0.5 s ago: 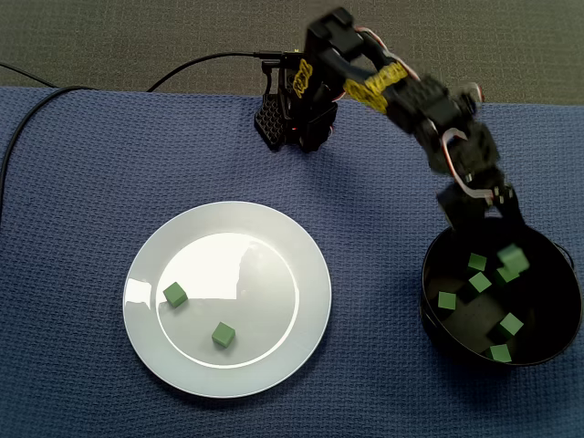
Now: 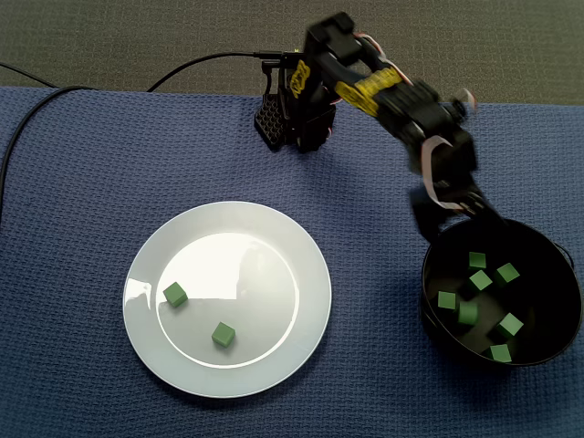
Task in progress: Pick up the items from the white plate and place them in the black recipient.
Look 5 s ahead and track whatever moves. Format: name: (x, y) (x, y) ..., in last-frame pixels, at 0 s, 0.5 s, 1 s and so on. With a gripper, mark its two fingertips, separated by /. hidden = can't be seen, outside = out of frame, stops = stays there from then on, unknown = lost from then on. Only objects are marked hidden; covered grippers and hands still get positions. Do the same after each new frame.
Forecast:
green cube: (467, 314) (465, 318) (463, 322) stops
green cube: (224, 335) (224, 335) (224, 335) (224, 335) (218, 329) (196, 303) (436, 156) (502, 248) (490, 271) (485, 280) (485, 280)
green cube: (479, 283) (479, 283) (479, 283) (479, 283) (479, 283) (479, 283) (479, 283) (479, 283) (475, 300) (473, 308) (473, 308)
gripper: (461, 271)/(497, 265) (272, 234)/(280, 257) (239, 286)/(217, 314) (241, 303)/(220, 330) (233, 308)/(231, 312) (194, 300)/(192, 302) (420, 172)/(423, 170) (498, 260)/(501, 259) (463, 275)/(498, 266) (283, 188)/(321, 193) (158, 223)/(164, 262)

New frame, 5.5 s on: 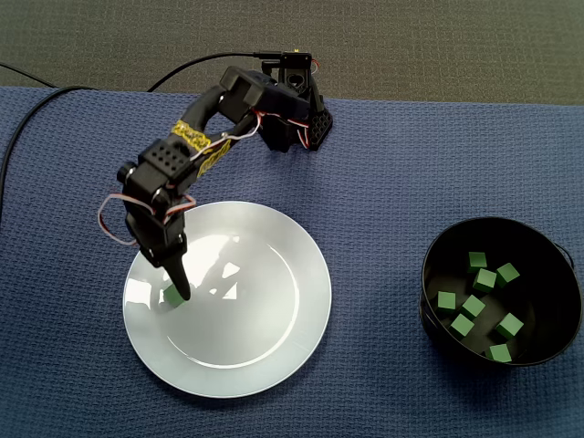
green cube: (175, 295) (155, 289) (134, 283) (179, 226) (430, 194) (520, 293) (526, 319) stops
gripper: (154, 257)/(169, 295) (161, 279)/(175, 309) (153, 288)/(154, 291) (150, 218)/(149, 218) (488, 203)/(490, 201) (518, 295)/(521, 296) (508, 281)/(545, 287) (384, 162)/(396, 156) (322, 177)/(322, 177) (302, 221)/(302, 221) (296, 194)/(296, 194)

